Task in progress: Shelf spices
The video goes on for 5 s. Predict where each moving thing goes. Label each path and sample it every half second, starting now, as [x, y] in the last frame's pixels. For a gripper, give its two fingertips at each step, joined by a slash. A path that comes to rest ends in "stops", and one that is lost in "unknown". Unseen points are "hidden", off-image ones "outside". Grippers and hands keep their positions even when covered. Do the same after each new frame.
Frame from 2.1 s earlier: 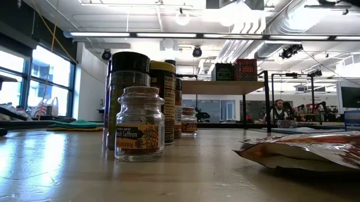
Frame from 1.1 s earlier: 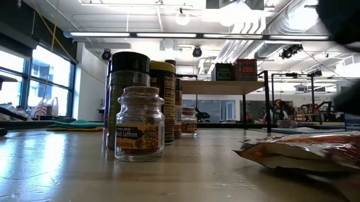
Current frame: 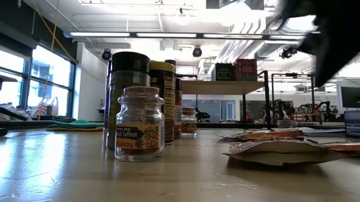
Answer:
orange taco seasoning packet: [339, 149] [339, 149] [339, 148] [336, 133] [329, 106] [325, 94] [321, 82] [314, 76] [304, 74] [230, 16] [209, 31]
orange taco seasoning packet: [286, 153] [286, 153] [286, 153] [275, 152] [260, 150] stops
robot's left gripper: outside outside outside outside outside outside [285, 26]/outside [284, 45]/[304, 26] [289, 37]/[290, 36] outside [206, 22]/[206, 22]
robot's right gripper: [314, 88]/[314, 88] [316, 139]/[315, 142] [314, 153]/[304, 153] [315, 148]/[314, 148] [291, 37]/[291, 37] [306, 31]/[306, 32] [320, 22]/[320, 22] [317, 17]/[317, 17] [319, 17]/[319, 17] [338, 39]/[338, 39] [324, 35]/[324, 35]

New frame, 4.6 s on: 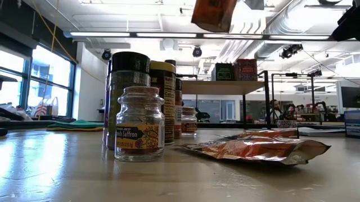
orange taco seasoning packet: [215, 4] [208, 37] [202, 65] [201, 67] stops
robot's left gripper: outside [205, 26]/[205, 26] [203, 51]/[203, 51] [201, 55]/[202, 55] [199, 58]/[200, 58] [199, 57]/[202, 57] [200, 55]/[200, 55] [200, 53]/[200, 53] [201, 58]/[201, 58] stops
robot's right gripper: [336, 38]/[336, 38] [323, 34]/[323, 34] stops

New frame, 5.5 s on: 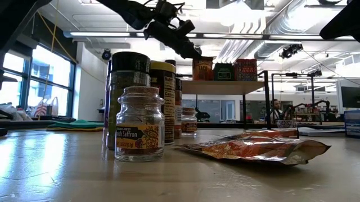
orange taco seasoning packet: [264, 136] [264, 136] [264, 136] [273, 137] [295, 140] [311, 143] [327, 146] [344, 149] [345, 143] [347, 101] [352, 22]
robot's left gripper: [200, 56]/[202, 58] [199, 49]/[201, 51] [196, 23]/[200, 24] outside outside [255, 11]/[261, 3] [289, 58]/[298, 50] [277, 72]/[286, 66] [259, 83]/[267, 79] [263, 74]/[271, 70] [292, 55]/[325, 31]
robot's right gripper: [322, 37]/[322, 37] [323, 37]/[323, 37] [323, 45]/[322, 46] [268, 94]/[268, 95] [300, 138]/[300, 138] outside outside [321, 133]/[311, 137] [313, 158]/[312, 158] [320, 87]/[320, 87] [307, 13]/[307, 13]

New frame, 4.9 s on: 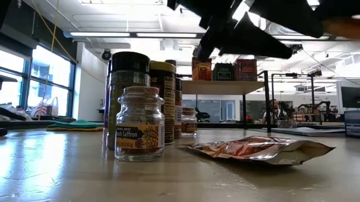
orange taco seasoning packet: [352, 27] [353, 7] [354, 1] [341, 1] [308, 2] [275, 3] [265, 1] [252, 5] [221, 24] [204, 49] [201, 56]
robot's left gripper: [292, 54]/[321, 34] [305, 19]/outside outside outside outside outside outside outside [212, 8]/[212, 8] [198, 38]/[198, 38] [195, 42]/[195, 42]
robot's right gripper: [311, 22]/[311, 22] outside outside outside outside outside outside outside outside outside outside

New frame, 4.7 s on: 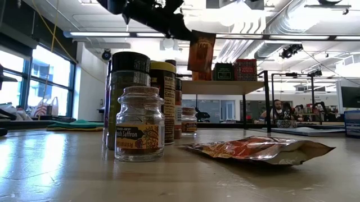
orange taco seasoning packet: [201, 52] [201, 58] [201, 62] [201, 65] [202, 68] stops
robot's left gripper: [198, 39]/[198, 39] [197, 46]/[197, 46] [197, 52]/[197, 52] [198, 57]/[198, 57] [198, 59]/[198, 59] [197, 58]/[199, 59] [195, 58]/[197, 58] [196, 60]/[196, 60] stops

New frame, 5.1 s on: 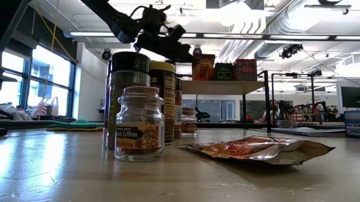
orange taco seasoning packet: [262, 150] [262, 150] [262, 150] [262, 150] [262, 150] [262, 150] [267, 149] [278, 146] [290, 143] stops
robot's left gripper: [198, 60]/[198, 60] [199, 60]/[199, 60] [199, 59]/[201, 60] [197, 52]/[200, 53] [190, 40]/[192, 41] [188, 16]/[190, 15] [173, 7]/[176, 2] [188, 8]/[192, 1] [230, 43]/[235, 37] [227, 50]/[233, 46] [227, 51]/[232, 46]
robot's right gripper: outside outside outside outside outside [255, 33]/[251, 42] [239, 145]/[236, 145] [273, 121]/[273, 121] [283, 110]/[283, 115] [256, 139]/[259, 140] [264, 148]/[264, 148]

